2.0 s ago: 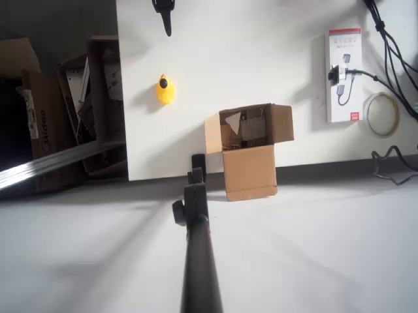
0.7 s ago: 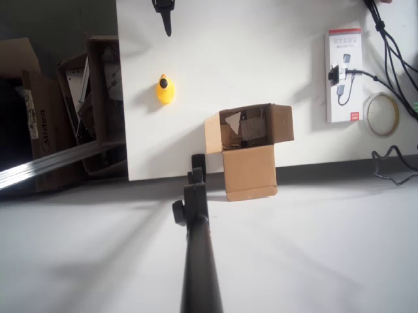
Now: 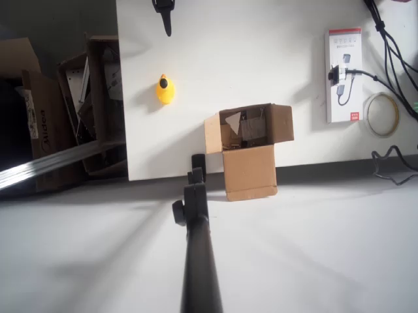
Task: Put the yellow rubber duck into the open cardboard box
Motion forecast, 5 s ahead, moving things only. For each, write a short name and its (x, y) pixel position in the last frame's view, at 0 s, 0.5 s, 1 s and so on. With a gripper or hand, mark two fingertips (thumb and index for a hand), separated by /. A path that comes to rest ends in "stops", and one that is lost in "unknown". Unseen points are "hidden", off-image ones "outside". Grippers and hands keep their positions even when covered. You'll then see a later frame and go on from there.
black robot gripper: (169, 36)/(168, 34) (168, 36)/(168, 34) (163, 36)/(162, 34) (156, 37)/(156, 35) (160, 50)/(159, 47) (165, 72)/(164, 66) (167, 84)/(165, 74) (167, 92)/(165, 80) (167, 92)/(165, 82) (166, 90)/(165, 81) (169, 84)/(167, 75)
human hand: outside outside outside outside outside (396, 21)/(415, 30) (390, 28)/(414, 41) (386, 34)/(414, 49) (385, 36)/(415, 53) (386, 35)/(414, 51) (402, 20)/(416, 30)

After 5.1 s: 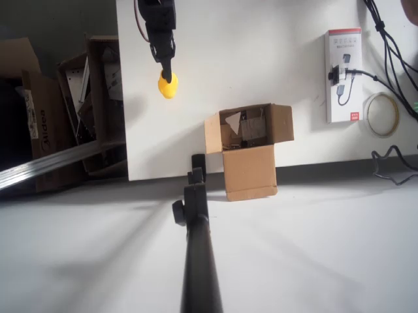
yellow rubber duck: (168, 83) (199, 91) (225, 106) (238, 115) (244, 116) (242, 122) (242, 136) (237, 137) (232, 137) stops
black robot gripper: (169, 83)/(167, 74) (200, 87)/(196, 79) (227, 103)/(221, 95) (240, 112)/(234, 103) (248, 113)/(241, 104) (249, 115)/(238, 104) (244, 116)/(234, 103) outside outside outside (153, 20)/(152, 18)

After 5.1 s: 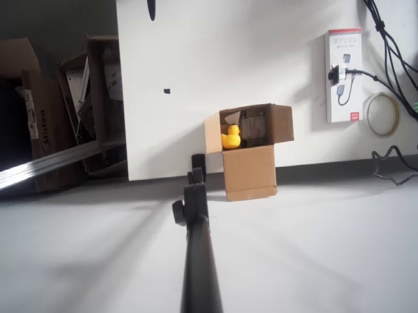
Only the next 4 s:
black robot gripper: (153, 20)/(152, 18) (156, 35)/(156, 32) (163, 38)/(163, 35) stops

